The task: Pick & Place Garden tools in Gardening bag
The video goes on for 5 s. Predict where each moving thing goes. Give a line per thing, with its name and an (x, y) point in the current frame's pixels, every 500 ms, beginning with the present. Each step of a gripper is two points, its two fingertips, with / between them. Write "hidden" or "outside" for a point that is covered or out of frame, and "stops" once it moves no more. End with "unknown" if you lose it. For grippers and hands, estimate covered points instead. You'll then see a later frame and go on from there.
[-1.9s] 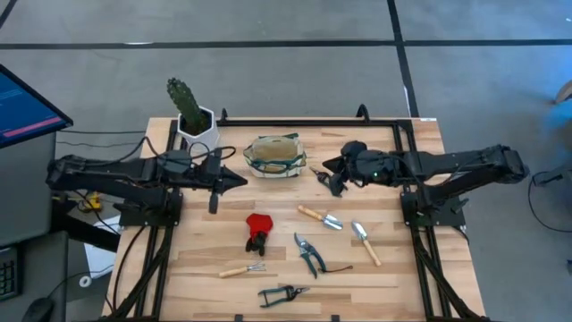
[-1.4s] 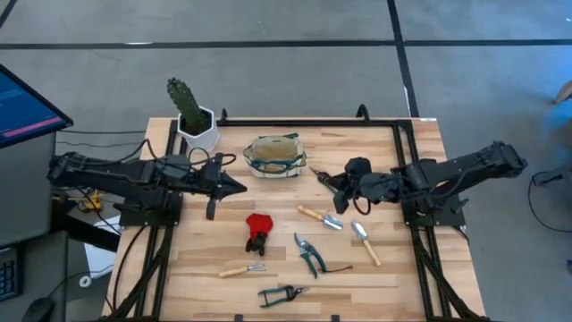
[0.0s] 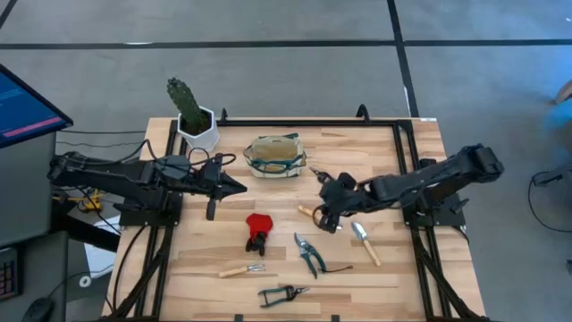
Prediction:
wide trowel with wooden handle: (321, 216) (321, 216) (321, 216) (321, 216) (321, 216) (320, 217) (320, 217) (322, 213) (324, 201) (329, 177) (313, 161)
robot's right gripper: (318, 208)/(322, 199) (314, 218)/(319, 209) (313, 219)/(317, 211) (312, 218)/(315, 212) (312, 218)/(315, 213) (312, 214)/(315, 209) (313, 215)/(315, 212) (313, 211)/(314, 208) (311, 200)/(312, 198) (319, 172)/(321, 169) (322, 162)/(324, 159)

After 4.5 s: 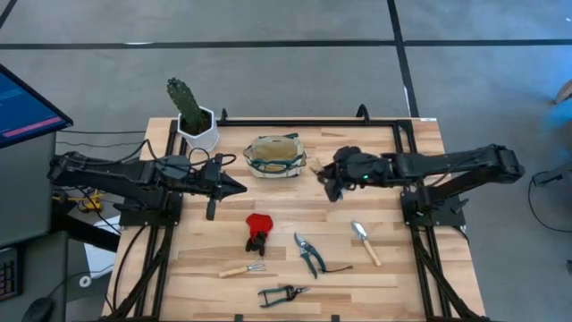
wide trowel with wooden handle: (329, 177) (313, 161) (296, 146) (280, 130) (279, 136) (278, 141) (277, 147) (278, 151) (282, 157) hidden hidden
robot's left gripper: (247, 189)/(247, 189) (247, 186)/(247, 186) (247, 183)/(247, 184) (246, 183)/(246, 184) (245, 182)/(245, 182) stops
robot's right gripper: (319, 172)/(321, 169) (322, 162)/(324, 159) (306, 138)/(308, 135) (270, 125)/(272, 122) (263, 135)/(264, 132) (266, 141)/(266, 138) (269, 147)/(269, 144) (269, 148)/(270, 145) (274, 151)/(274, 148) (281, 158)/(281, 156) (280, 160)/(281, 154)

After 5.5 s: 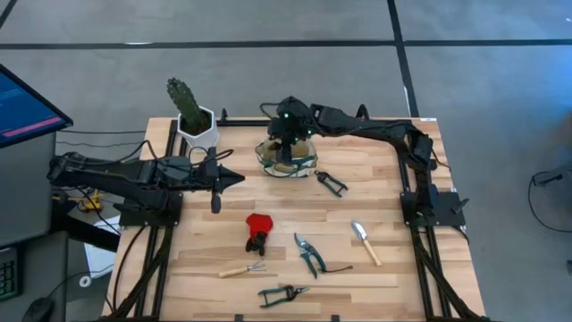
robot's left gripper: (245, 177)/(245, 178) (245, 177)/(245, 178) (245, 177)/(245, 178) (245, 177)/(245, 178) (245, 178)/(245, 178) (245, 178)/(245, 178) (244, 175)/(245, 175) (242, 166)/(243, 166) stops
robot's right gripper: (269, 148)/(270, 140) (270, 131)/(270, 127) (279, 131)/(279, 131) (282, 130)/(282, 130) (291, 130)/(291, 130) (314, 135)/(314, 135) (334, 149)/(334, 149) (338, 169)/(338, 169) (333, 178)/(333, 178) (332, 183)/(335, 181) (334, 191)/(338, 187)

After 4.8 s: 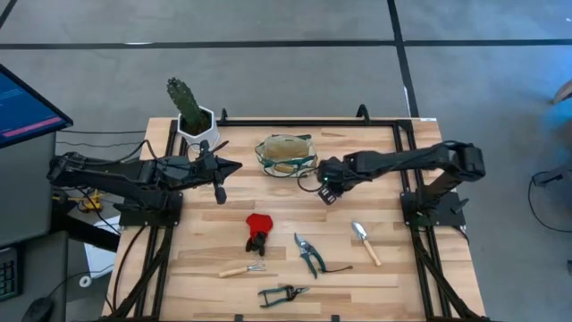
dark green garden snips: (330, 182) (330, 182) (330, 182) (330, 182) (330, 182) (329, 181) (330, 179) (339, 169) (355, 139) (349, 108) (320, 116)
robot's right gripper: (333, 188)/(337, 184) (331, 196)/(335, 192) (328, 196)/(331, 192) (328, 191)/(331, 187) (328, 192)/(331, 188) (331, 193)/(333, 191) (338, 192)/(338, 191) (345, 183)/(346, 182) (359, 153)/(360, 152) (349, 127)/(350, 127) (319, 136)/(320, 135)

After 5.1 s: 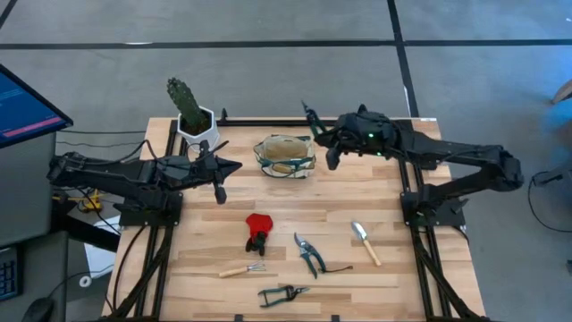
dark green garden snips: (313, 119) (284, 128) (275, 143) (276, 145) (278, 149) hidden hidden hidden hidden hidden hidden
robot's right gripper: (314, 139)/(315, 138) (292, 142)/(293, 140) (290, 154)/(290, 153) (291, 154)/(291, 153) (290, 159)/(290, 158) (297, 163)/(297, 162) (298, 163)/(298, 161) (298, 163)/(298, 159) (283, 139)/(284, 135) (284, 128)/(285, 124) (284, 144)/(284, 140)

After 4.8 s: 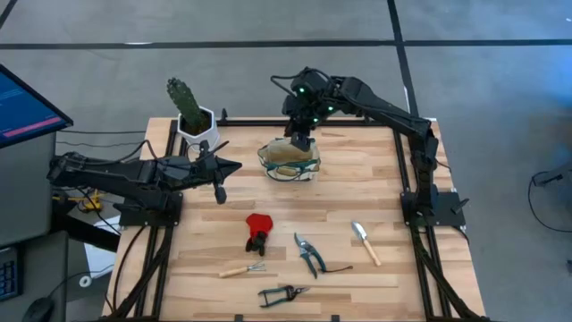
robot's left gripper: (242, 164)/(242, 164) (242, 164)/(242, 164) (241, 167)/(241, 167) (243, 181)/(243, 182) (243, 194)/(243, 195) stops
robot's right gripper: (286, 136)/(286, 132) (281, 156)/(281, 152) (285, 183)/(285, 181) (290, 205)/(290, 205) (271, 211)/(271, 211) (248, 191)/(248, 191) (254, 190)/(254, 189) (258, 153)/(258, 153) (295, 167)/(295, 167) (308, 189)/(308, 189) (317, 207)/(317, 207)

